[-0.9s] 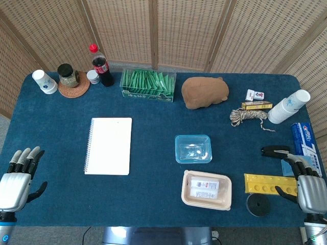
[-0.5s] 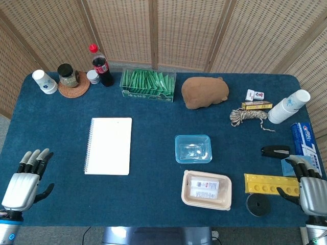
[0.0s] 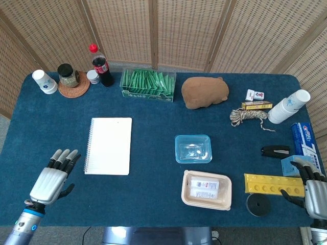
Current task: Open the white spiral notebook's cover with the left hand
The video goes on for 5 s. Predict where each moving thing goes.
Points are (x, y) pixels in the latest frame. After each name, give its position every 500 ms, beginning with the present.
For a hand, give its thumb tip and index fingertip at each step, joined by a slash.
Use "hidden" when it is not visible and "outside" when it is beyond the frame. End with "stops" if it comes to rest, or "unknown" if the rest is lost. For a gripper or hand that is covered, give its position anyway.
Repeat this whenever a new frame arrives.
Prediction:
white spiral notebook: (109, 146) (109, 146) (109, 146) (109, 146) (109, 146) (109, 146) (109, 145) (108, 143) (106, 139) (97, 135) (83, 136)
left robot hand: (73, 184)/(80, 155) (103, 181)/(115, 155) (116, 179)/(129, 154) (120, 177)/(132, 152) (122, 176)/(133, 151) (122, 175)/(133, 150) (121, 174)/(131, 148) (120, 171)/(130, 146) (116, 165)/(122, 140) (84, 159)/(78, 135) (50, 165)/(37, 141)
right robot hand: (282, 190)/(291, 162) (289, 193)/(300, 165) (293, 194)/(304, 166) (295, 194)/(308, 166) (296, 194)/(308, 165) (297, 194)/(309, 166) (296, 194)/(309, 166) (297, 194)/(311, 166) (300, 194)/(315, 166) (301, 192)/(315, 165) (297, 190)/(310, 163)

